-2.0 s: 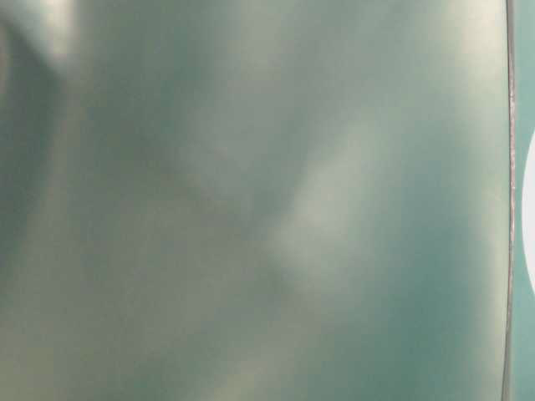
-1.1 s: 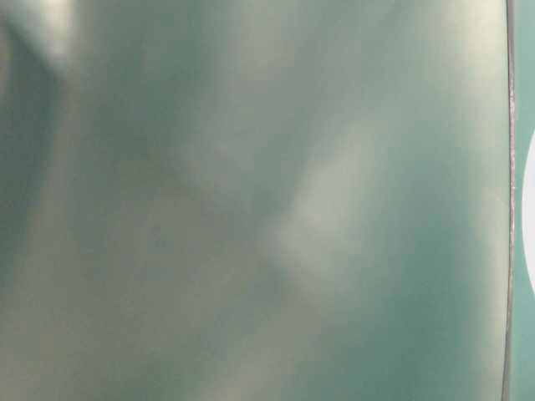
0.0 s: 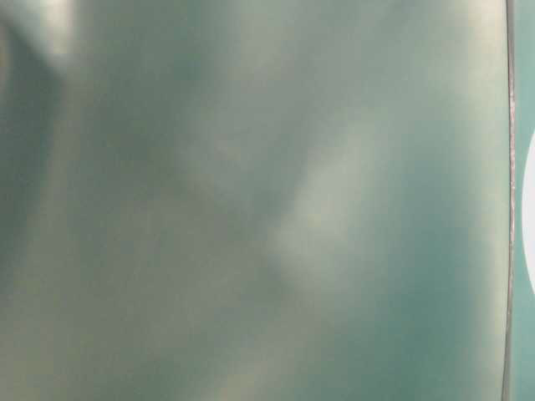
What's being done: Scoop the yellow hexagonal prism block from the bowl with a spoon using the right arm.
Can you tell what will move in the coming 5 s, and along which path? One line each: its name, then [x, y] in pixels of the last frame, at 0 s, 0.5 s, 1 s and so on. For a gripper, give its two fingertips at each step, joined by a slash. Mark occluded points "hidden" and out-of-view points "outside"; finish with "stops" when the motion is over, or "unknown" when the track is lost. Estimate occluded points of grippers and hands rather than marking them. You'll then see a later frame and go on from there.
red spoon: hidden hidden hidden hidden hidden hidden hidden hidden hidden [502, 74] [509, 86]
robot's right gripper: outside outside outside outside outside outside outside outside outside/[471, 14] [495, 62]/[490, 71] [525, 90]/[517, 96]

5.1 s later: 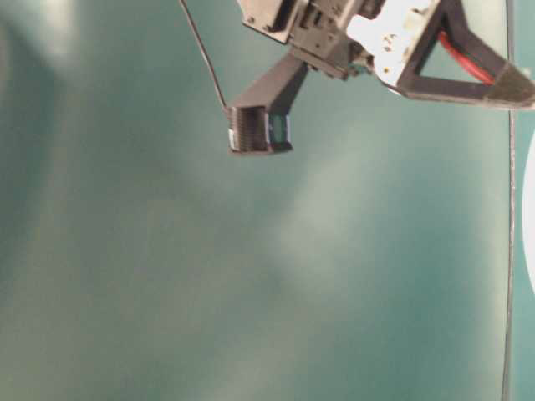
red spoon: [512, 90] [519, 93] [522, 113] [520, 158] [498, 196] [489, 158] [505, 88] [518, 99] [525, 127] [527, 166] [527, 199]
robot's right gripper: outside/[526, 99] outside outside outside/[529, 178] [492, 196]/[484, 189] [465, 120]/[468, 118] [488, 76]/[490, 72] outside outside outside [525, 213]/[519, 197]

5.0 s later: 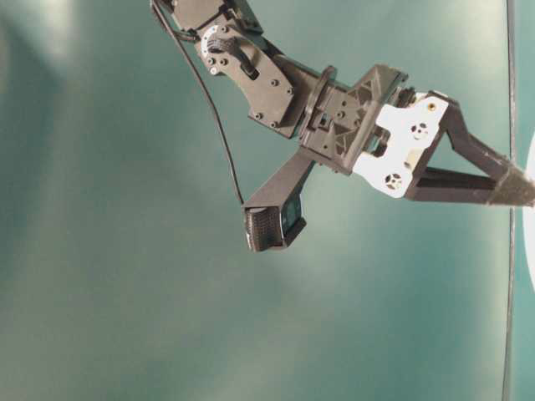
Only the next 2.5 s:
red spoon: [527, 199] [520, 204] [456, 196] [403, 170] [373, 162] [373, 162]
yellow hexagonal block: hidden hidden [464, 270] [408, 229] [376, 214] [375, 214]
robot's right gripper: [526, 212]/[519, 196] [506, 216]/[502, 200] [429, 182]/[432, 173] [356, 120]/[362, 123] [350, 124]/[355, 126] [349, 124]/[354, 127]

